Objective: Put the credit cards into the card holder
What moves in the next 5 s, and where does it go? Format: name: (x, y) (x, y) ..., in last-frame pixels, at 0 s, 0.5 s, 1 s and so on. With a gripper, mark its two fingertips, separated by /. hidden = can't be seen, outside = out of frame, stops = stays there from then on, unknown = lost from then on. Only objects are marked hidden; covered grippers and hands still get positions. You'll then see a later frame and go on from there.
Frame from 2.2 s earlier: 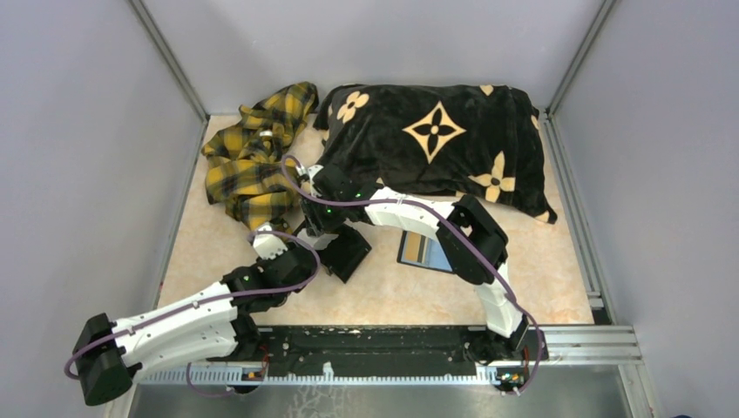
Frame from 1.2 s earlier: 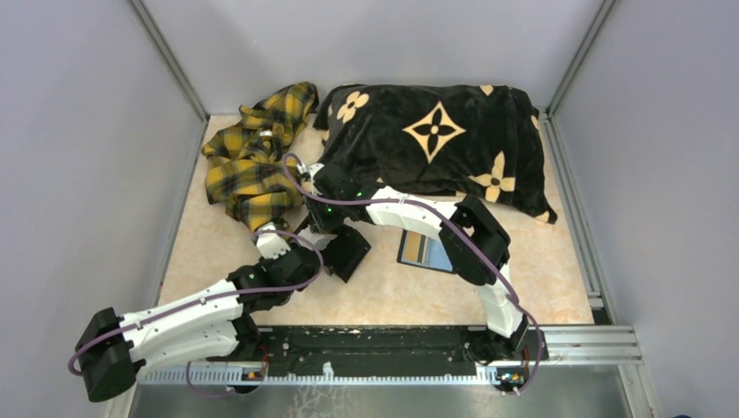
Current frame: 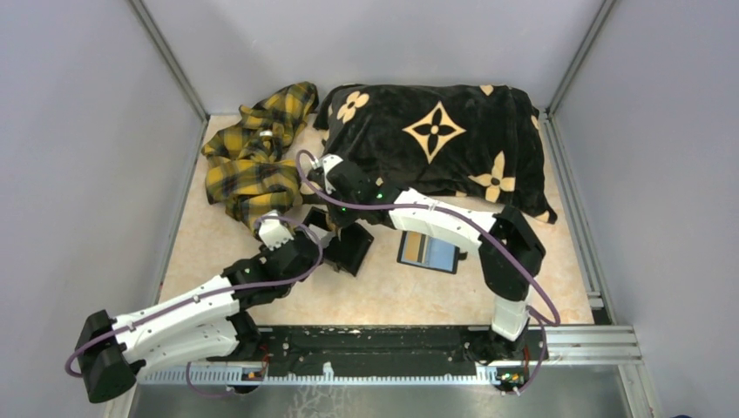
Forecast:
gold credit card with black stripe: (331, 223) (355, 237) (375, 256) (376, 261) (379, 266) (387, 260) (410, 253) (420, 248) stops
robot's left gripper: (298, 256)/(318, 246) (318, 230)/(343, 230) (354, 233)/(371, 246) (369, 249)/(375, 257) (376, 263)/(376, 263) (381, 254)/(381, 254) (410, 255)/(410, 255) (426, 241)/(426, 241) (424, 239)/(424, 239) (421, 238)/(421, 238) (420, 243)/(420, 243)
robot's right gripper: (329, 220)/(329, 220) (356, 224)/(356, 224) (379, 243)/(379, 243) (381, 248)/(381, 248) (382, 249)/(382, 249) (395, 234)/(406, 232) (439, 245)/(442, 246) (452, 251)/(452, 251) stops

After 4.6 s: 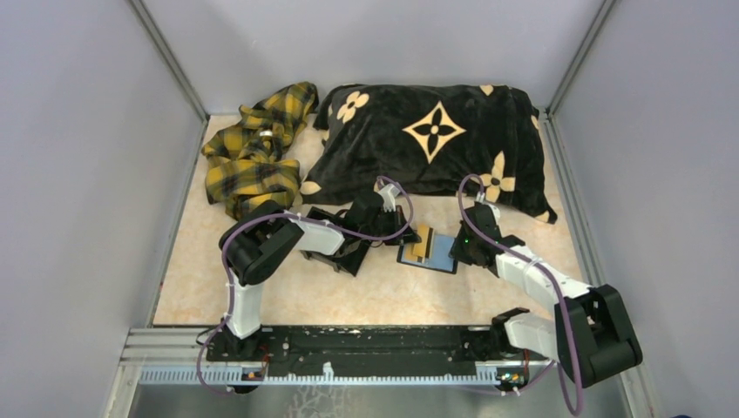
robot's left gripper: (421, 239)/(421, 239) (420, 245)/(420, 245) (420, 247)/(420, 247) (417, 248)/(417, 248) (421, 247)/(421, 247) (422, 246)/(422, 246) (422, 246)/(422, 246) (421, 246)/(421, 246) (423, 248)/(423, 248) (427, 250)/(427, 250) (429, 250)/(439, 247)

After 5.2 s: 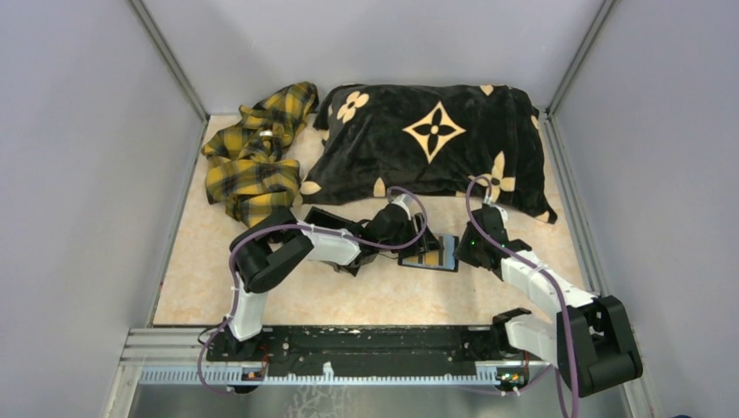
robot's left gripper: (428, 250)/(442, 247) (425, 250)/(443, 248) (419, 250)/(439, 249) (415, 249)/(437, 248) (410, 249)/(434, 248) (410, 248)/(433, 247) (404, 242)/(427, 241) (404, 240)/(408, 240) (406, 242)/(406, 242) (413, 247)/(413, 247) (415, 248)/(415, 248)
robot's right gripper: (455, 252)/(459, 254) (457, 253)/(459, 254) (457, 253)/(459, 254) (456, 252)/(457, 253) (456, 254)/(456, 254) (455, 243)/(456, 243) (448, 245)/(449, 245) (444, 256)/(444, 256) (447, 263)/(447, 263) stops

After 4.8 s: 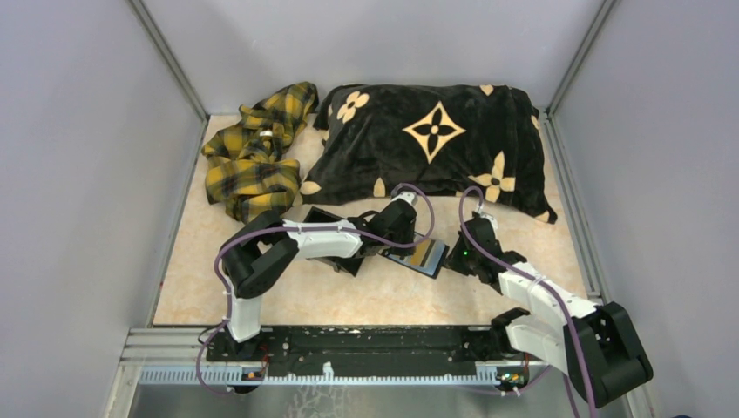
robot's left gripper: (415, 248)/(415, 248) (418, 249)/(418, 249) (421, 249)/(421, 249) (420, 248)/(422, 249) (414, 247)/(414, 247) (415, 248)/(415, 248) (418, 249)/(418, 249) (407, 233)/(423, 238) (374, 221)/(396, 223) (331, 262)/(353, 252) (298, 286)/(314, 267)
robot's right gripper: (445, 262)/(445, 262) (445, 261)/(445, 261) (445, 261)/(445, 261) (445, 261)/(445, 261) (445, 261)/(445, 261) (444, 260)/(444, 260) (443, 260)/(443, 260) (446, 260)/(446, 260) (445, 236)/(449, 237) (379, 216)/(389, 212) (333, 228)/(344, 220)

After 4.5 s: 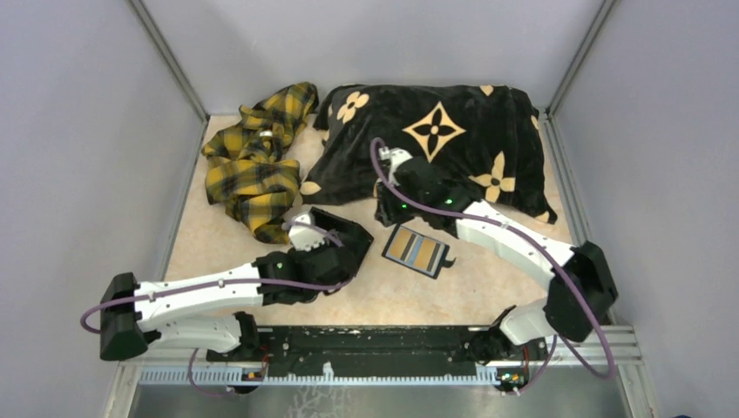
black credit card: hidden hidden hidden hidden hidden hidden hidden hidden hidden (338, 232) (368, 248)
robot's left gripper: (329, 264)/(351, 254) (297, 286)/(314, 267) (291, 286)/(307, 267) (289, 287)/(306, 268) (290, 281)/(305, 262) (294, 275)/(309, 256) (296, 272)/(312, 254) (296, 272)/(312, 254) (298, 264)/(318, 247) (305, 239)/(330, 227) (341, 231)/(363, 236)
robot's right gripper: (375, 216)/(385, 212) (332, 228)/(343, 221) (315, 228)/(325, 220) (312, 232)/(322, 224) (311, 231)/(316, 228) (312, 232)/(315, 230) (314, 234)/(317, 232) (315, 230)/(316, 229) (322, 224)/(322, 224) (334, 221)/(334, 221) (371, 236)/(371, 236)

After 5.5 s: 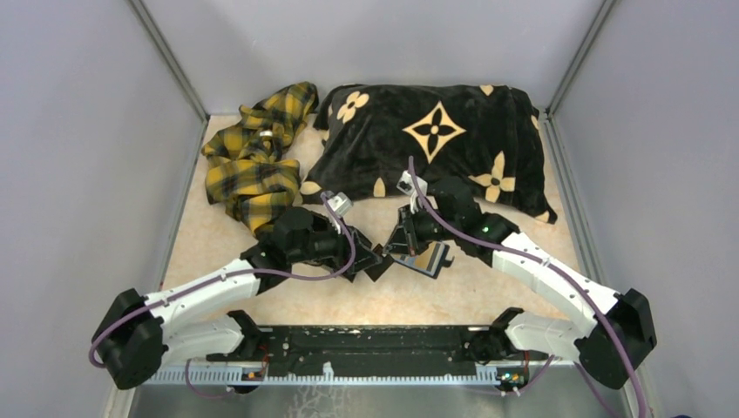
black credit card: (378, 262) (382, 262) (386, 259) (390, 255) (394, 252) (409, 246) (435, 256) (444, 259) stops
robot's left gripper: (371, 247)/(381, 258) (382, 265)/(382, 265) (386, 261)/(386, 261) (392, 255)/(392, 255) (395, 255)/(395, 255) (392, 240)/(400, 241) (387, 237)/(398, 236) (384, 245)/(394, 245) stops
robot's right gripper: (383, 249)/(383, 249) (387, 244)/(387, 244) (398, 247)/(409, 244) (400, 251)/(408, 249) (397, 250)/(398, 250) (409, 243)/(409, 243) (443, 256)/(443, 256) stops

